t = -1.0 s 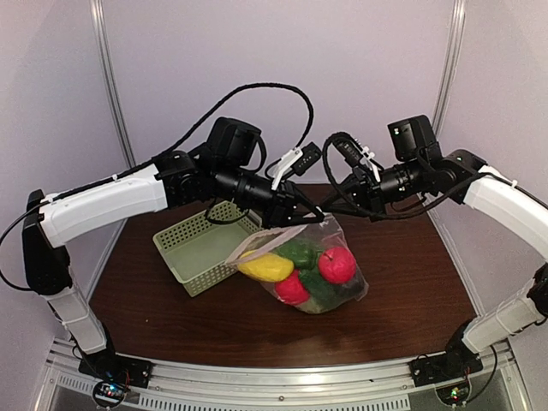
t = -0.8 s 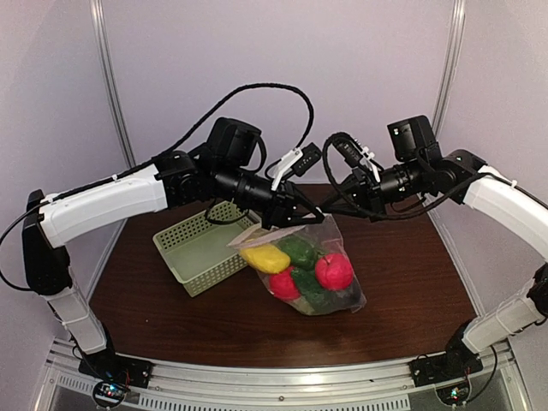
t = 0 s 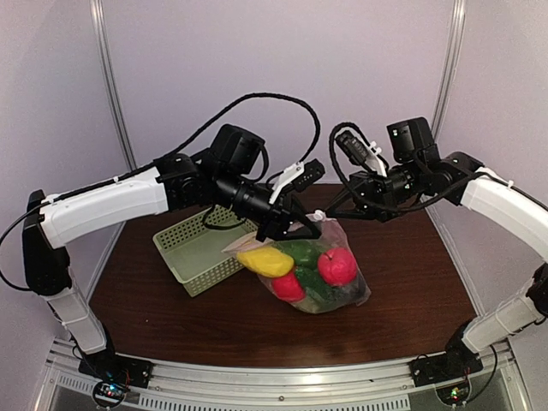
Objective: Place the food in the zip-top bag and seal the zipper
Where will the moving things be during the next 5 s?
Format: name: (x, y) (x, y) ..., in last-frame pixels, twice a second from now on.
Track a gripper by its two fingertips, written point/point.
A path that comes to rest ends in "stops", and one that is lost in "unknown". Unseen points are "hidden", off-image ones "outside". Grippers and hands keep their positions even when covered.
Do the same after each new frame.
clear zip-top bag of toy food: (306, 265) (317, 265) (320, 246) (310, 258) (312, 269) (316, 268) (320, 266) (324, 260) (329, 248) (334, 237) (345, 176)
robot's left gripper: (318, 232)/(318, 235) (308, 231)/(308, 237) (320, 202)/(326, 230) (327, 195)/(329, 212) (334, 207)/(334, 214) (334, 214)/(334, 215) (318, 224)/(318, 226) (288, 237)/(288, 239) (270, 243)/(270, 244) (257, 236)/(263, 257) (249, 197)/(266, 226)
robot's right gripper: (326, 214)/(326, 214) (341, 195)/(341, 195) (338, 185)/(338, 185) (336, 192)/(336, 192) (339, 209)/(339, 209) (342, 209)/(342, 209) (346, 209)/(346, 209) (364, 185)/(364, 185) (369, 180)/(369, 179) (367, 167)/(367, 167) (356, 125)/(356, 125)

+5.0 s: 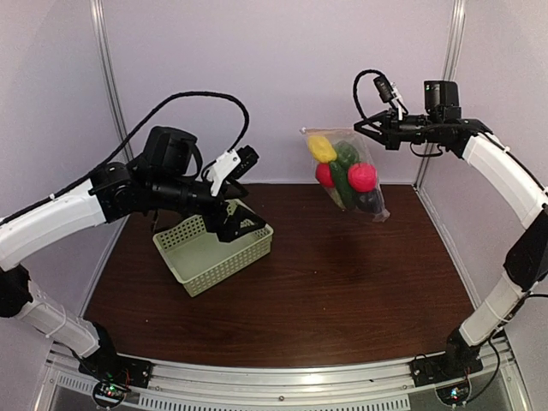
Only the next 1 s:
clear zip-top bag of toy food: (346, 170) (310, 289) (308, 289)
robot's left gripper: (247, 194)/(265, 223) (220, 187)/(245, 213) (173, 140)/(212, 152)
robot's right gripper: (355, 128)/(355, 128) (359, 244)/(355, 217) (404, 145)/(436, 140)

